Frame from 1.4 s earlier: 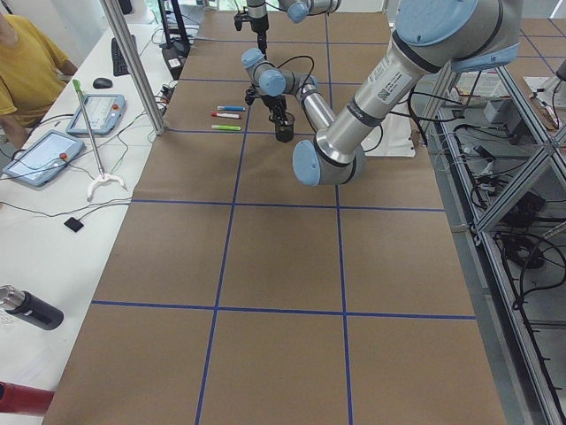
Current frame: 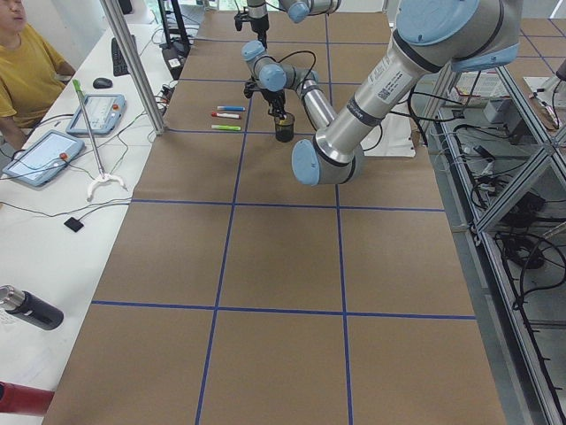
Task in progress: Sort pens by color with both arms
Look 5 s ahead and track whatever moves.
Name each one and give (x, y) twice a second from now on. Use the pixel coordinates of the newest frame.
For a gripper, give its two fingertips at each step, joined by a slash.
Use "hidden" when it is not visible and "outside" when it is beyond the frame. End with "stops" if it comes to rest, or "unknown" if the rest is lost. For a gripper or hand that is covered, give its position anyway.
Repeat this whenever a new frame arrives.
yellow marker pen: (282, 125) (274, 113) (262, 104) (247, 106) (230, 117) (213, 128) (215, 130) (218, 132) (220, 134) hidden hidden
robot's left gripper: (283, 120)/(284, 117) (276, 109)/(277, 106) (268, 95)/(268, 92) (251, 101)/(252, 98) (230, 120)/(230, 116) (222, 127)/(222, 124) (223, 127)/(223, 123) (225, 134)/(227, 117) (230, 135)/(235, 120) (229, 139)/(238, 125) (205, 176)/(221, 159)
robot's right gripper: (265, 61)/(266, 50) (265, 61)/(265, 50) (265, 61)/(265, 50) (265, 61)/(265, 50) (265, 61)/(265, 50) (265, 61)/(265, 50) (265, 61)/(265, 50) (263, 60)/(264, 49) (259, 51)/(258, 40) (257, 39)/(255, 29) (257, 26)/(253, 18)

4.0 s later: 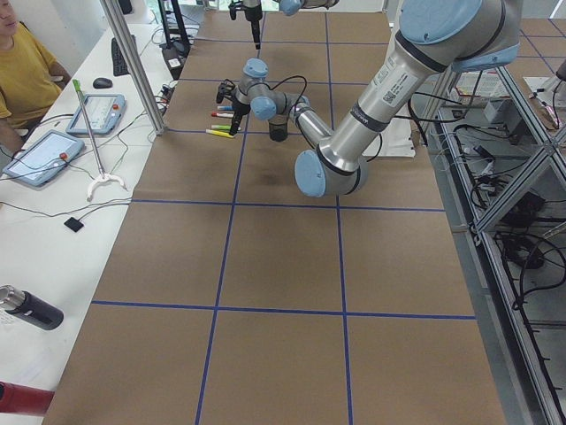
robot's left gripper: (231, 135)/(235, 120) (229, 139)/(238, 125) (204, 178)/(220, 161) (193, 235)/(211, 212) (216, 288)/(231, 260) (230, 301)/(242, 269) stops
robot's right gripper: (259, 50)/(258, 39) (257, 39)/(255, 29) (257, 25)/(254, 17) (267, 6)/outside (273, 3)/outside (272, 7)/outside (270, 8)/(269, 1) stops

